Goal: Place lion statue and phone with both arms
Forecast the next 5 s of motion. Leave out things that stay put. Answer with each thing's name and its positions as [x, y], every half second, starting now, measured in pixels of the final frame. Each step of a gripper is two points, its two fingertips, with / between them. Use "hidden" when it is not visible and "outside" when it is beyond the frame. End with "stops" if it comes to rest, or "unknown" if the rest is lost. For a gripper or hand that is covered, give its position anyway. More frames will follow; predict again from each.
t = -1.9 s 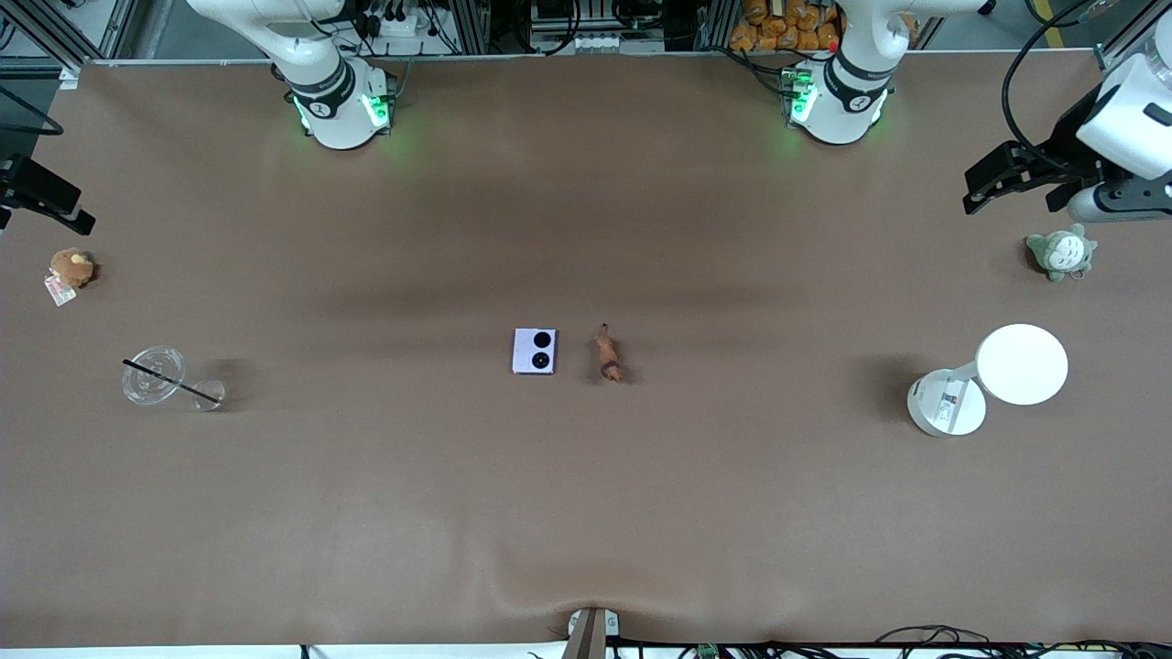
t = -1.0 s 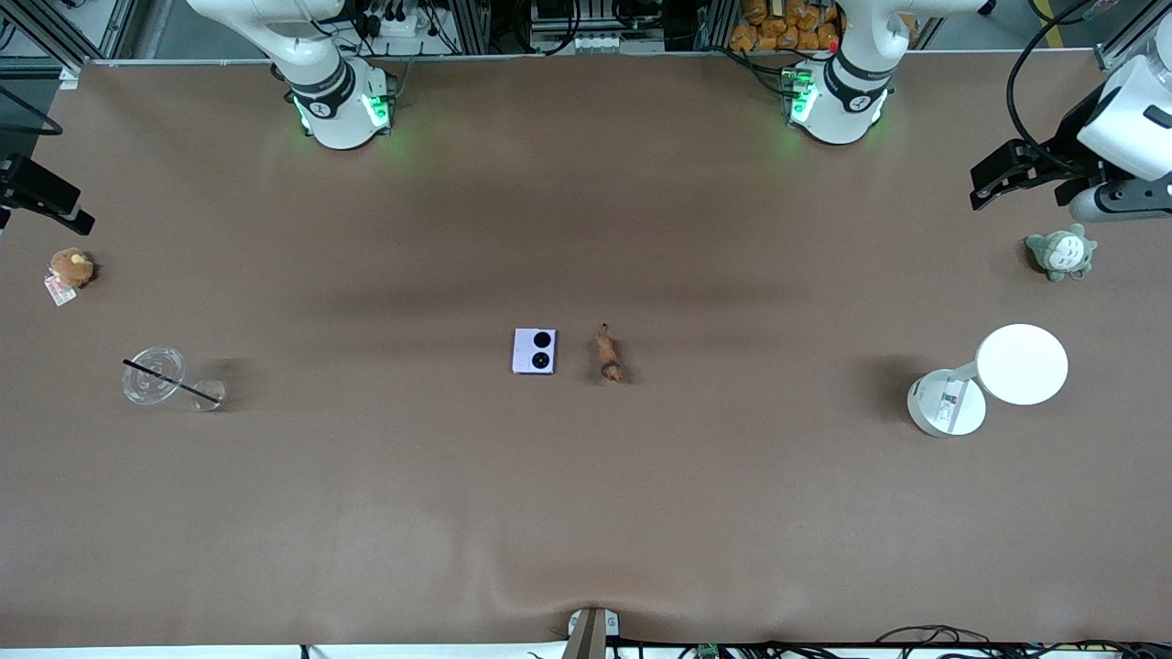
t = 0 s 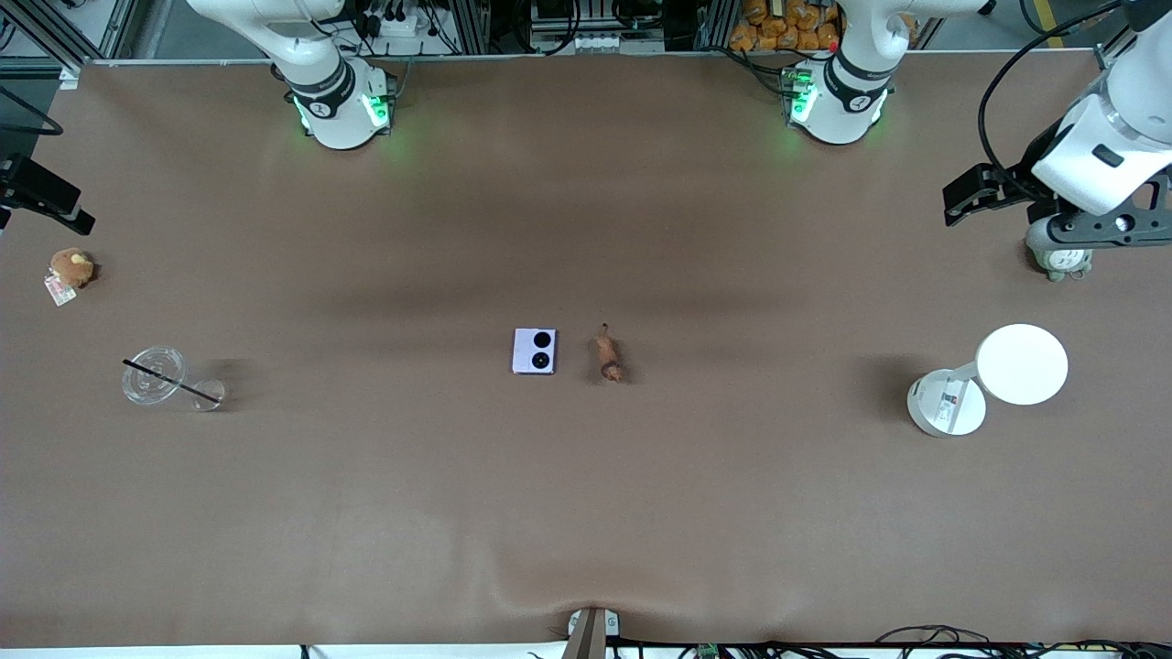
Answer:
robot's left gripper: [950, 223]/[1026, 220] [925, 245]/[1000, 244] [904, 258]/[978, 259] [859, 276]/[931, 280] [805, 311]/[873, 314] [758, 335]/[825, 336] [698, 346]/[762, 343] [650, 357]/[709, 349] [633, 366]/[691, 356] [615, 364]/[672, 354] [606, 364]/[662, 354]

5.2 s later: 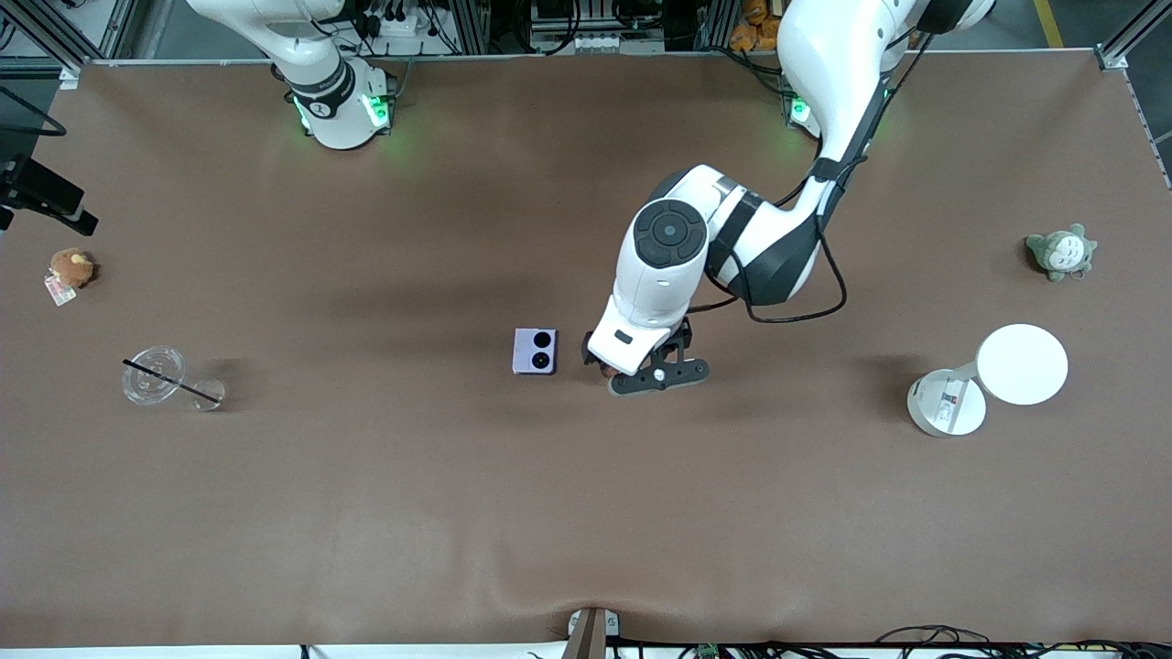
robot's left gripper: [603, 366]/[658, 356] [584, 368]/[638, 360] [579, 347]/[628, 335] [591, 353]/[635, 336] [603, 357]/[620, 351] [625, 374]/[642, 371] [697, 388]/[716, 388] [775, 377]/[795, 380] [798, 377]/[817, 380] [818, 382]/[836, 385] [851, 393]/[869, 397]

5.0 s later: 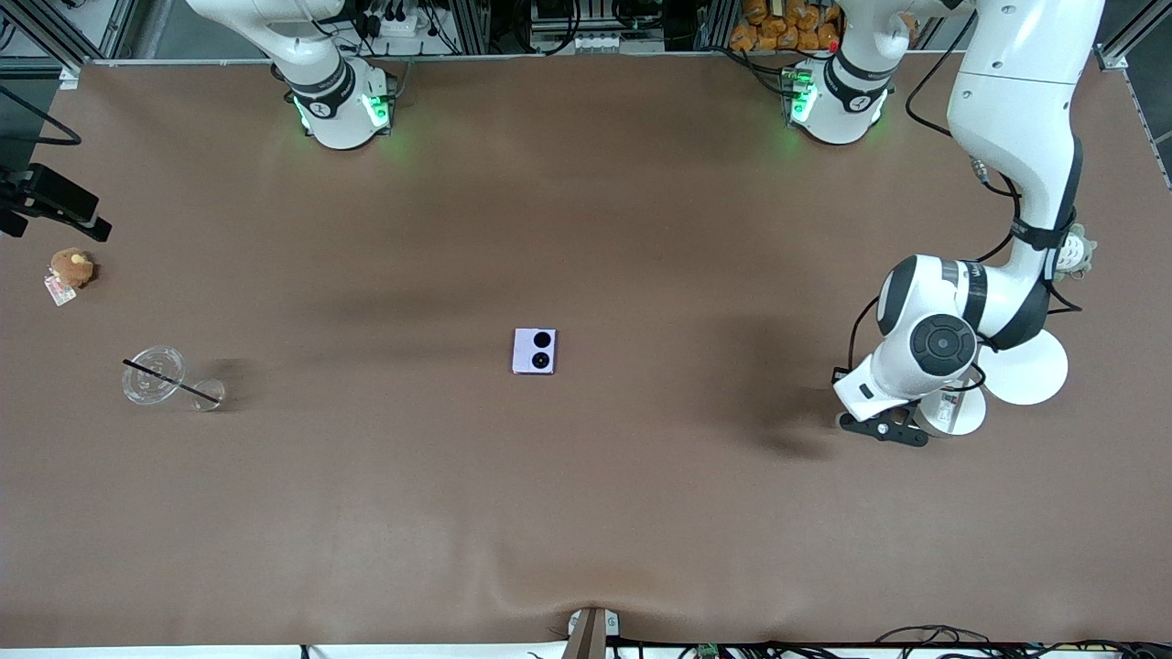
lavender flip phone: [535, 351] [535, 351] [535, 351] [535, 351] [535, 351] [535, 351] [535, 351] [535, 351] [495, 369] [387, 416] [328, 425]
robot's left gripper: [853, 394]/[871, 397] [867, 404]/[886, 406] [880, 407]/[899, 408] [868, 405]/[902, 406] [851, 393]/[907, 392] [855, 380]/[917, 376] [881, 374]/[949, 366] [921, 340]/[996, 332] [968, 279]/[1046, 273] [952, 216]/[1028, 211] [964, 205]/[1038, 198]
robot's right gripper: [26, 230]/[104, 234] [77, 241]/[151, 246] [290, 309]/[353, 325] [453, 350]/[506, 361] [502, 352]/[550, 352] [508, 351]/[555, 350] [507, 352]/[554, 351] [508, 353]/[554, 352] [503, 365]/[543, 366] [364, 423]/[408, 429] [293, 432]/[337, 436]

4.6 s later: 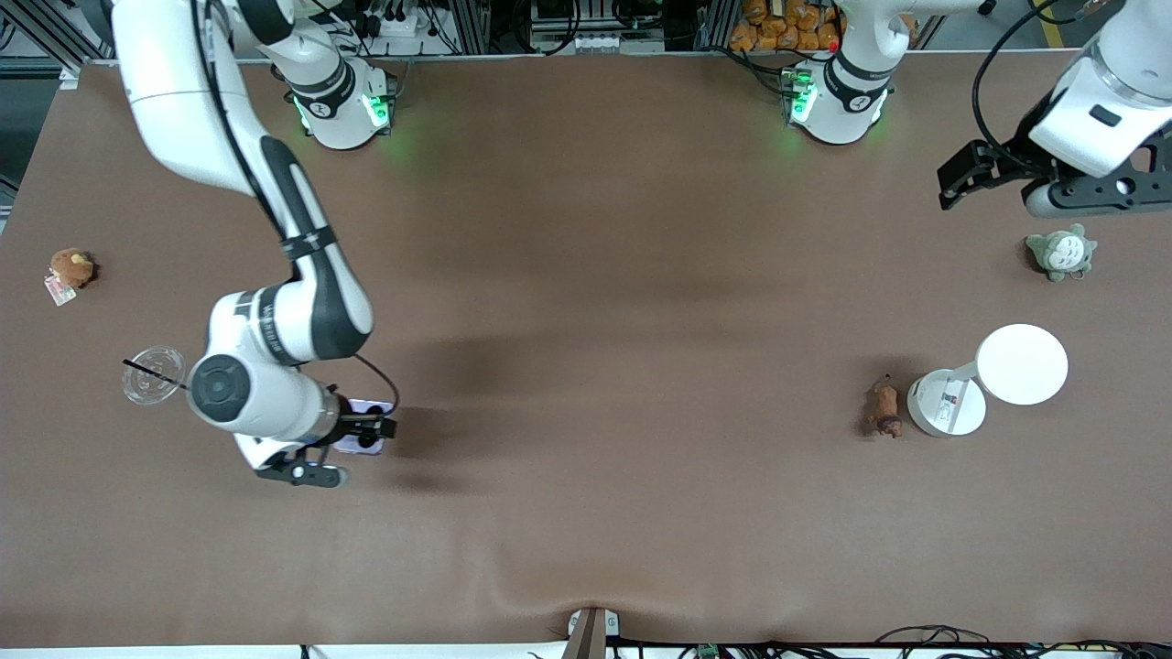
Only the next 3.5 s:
lavender flip phone: [364, 427] [319, 424] [273, 422] [255, 418] stops
robot's left gripper: [946, 208]/[1022, 202] [967, 207]/[1042, 200] [973, 206]/[1049, 201] [967, 205]/[1044, 200] [970, 205]/[1046, 200] [974, 209]/[1051, 204] [982, 207]/[1060, 202] [983, 204]/[1062, 198]
robot's right gripper: [344, 426]/[387, 432] [275, 432]/[318, 435] [233, 426]/[274, 427] [235, 415]/[275, 417] [231, 417]/[276, 419] [192, 460]/[246, 459] [127, 382]/[190, 380] [101, 261]/[165, 262]

